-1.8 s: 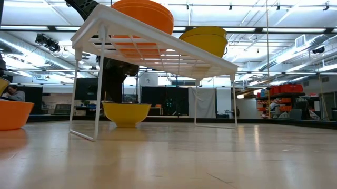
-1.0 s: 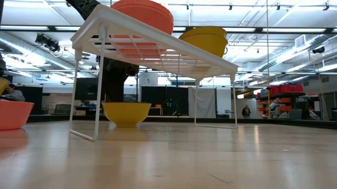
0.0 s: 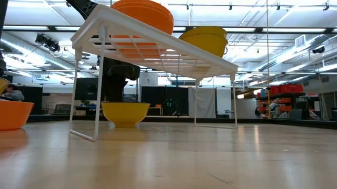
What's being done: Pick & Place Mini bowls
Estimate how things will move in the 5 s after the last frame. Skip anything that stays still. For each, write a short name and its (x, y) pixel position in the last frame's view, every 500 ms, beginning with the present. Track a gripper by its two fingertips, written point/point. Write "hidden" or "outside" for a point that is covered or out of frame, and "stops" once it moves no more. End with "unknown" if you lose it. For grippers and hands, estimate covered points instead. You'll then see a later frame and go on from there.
yellow mini bowl: (125, 114) (123, 114) (122, 89) (130, 58) hidden hidden (163, 0) (174, 0) (187, 3) (195, 10) (200, 21)
robot's left gripper: (118, 109)/(119, 109) (118, 107)/(118, 107) (124, 77)/(124, 77) (130, 48)/(130, 47) (134, 33)/(134, 33) (152, 9)/(152, 9) (160, 6)/(160, 6) (168, 1)/(168, 0) (177, 5)/(177, 4) (186, 22)/(186, 22) (187, 35)/(187, 35)

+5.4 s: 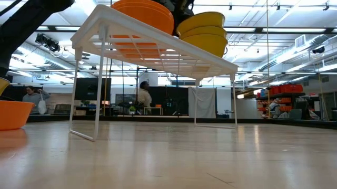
yellow mini bowl: (201, 29) (201, 32) (202, 36) (202, 41) stops
robot's left gripper: (188, 40)/(189, 39) (190, 41)/(190, 40) (189, 44)/(189, 43) (188, 45)/(190, 42) (184, 35)/(185, 32) (180, 23)/(181, 20) (182, 17)/(183, 13) (179, 13)/(179, 9) (151, 20)/(151, 16) (123, 34)/(122, 31) (90, 58)/(86, 56)

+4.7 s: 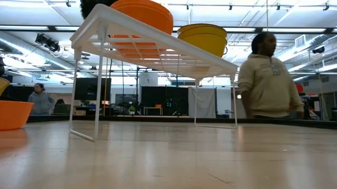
orange mini bowl: (5, 115) (5, 115) (5, 115) (5, 115) (5, 115) (5, 115) (5, 115) (4, 115) (2, 115) (3, 109) (11, 96)
robot's left gripper: (109, 42)/(107, 39) (83, 64)/(78, 63) (55, 76)/(49, 74) (49, 83)/(30, 78) (54, 89)/(29, 84) (46, 106)/(22, 103) (42, 110)/(20, 108) (35, 109)/(25, 108) (28, 108)/(26, 108) (20, 107)/(20, 106) (41, 89)/(41, 89)

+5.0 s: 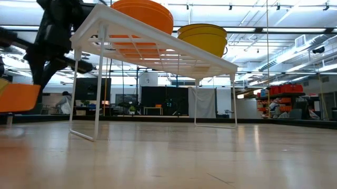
orange mini bowl: (10, 98) (30, 68) (58, 42) (91, 18) (125, 4) (136, 3) (138, 5) (138, 8) (138, 12) (140, 17) (142, 22)
robot's left gripper: (39, 91)/(39, 91) (65, 65)/(65, 65) (87, 39)/(87, 39) (99, 25)/(99, 24) (119, 4)/(119, 4) (133, 14)/(133, 14) (139, 22)/(139, 22) (139, 25)/(139, 24) (139, 26)/(139, 22) (141, 28)/(138, 20) (140, 2)/outside

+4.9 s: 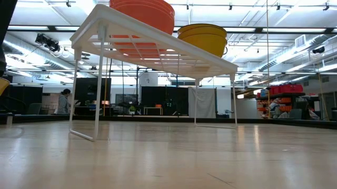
robot's left gripper: (141, 6)/outside outside (130, 11)/(130, 10) (132, 17)/(132, 17) (130, 23)/(130, 23) (115, 11)/(115, 11) outside outside outside outside outside

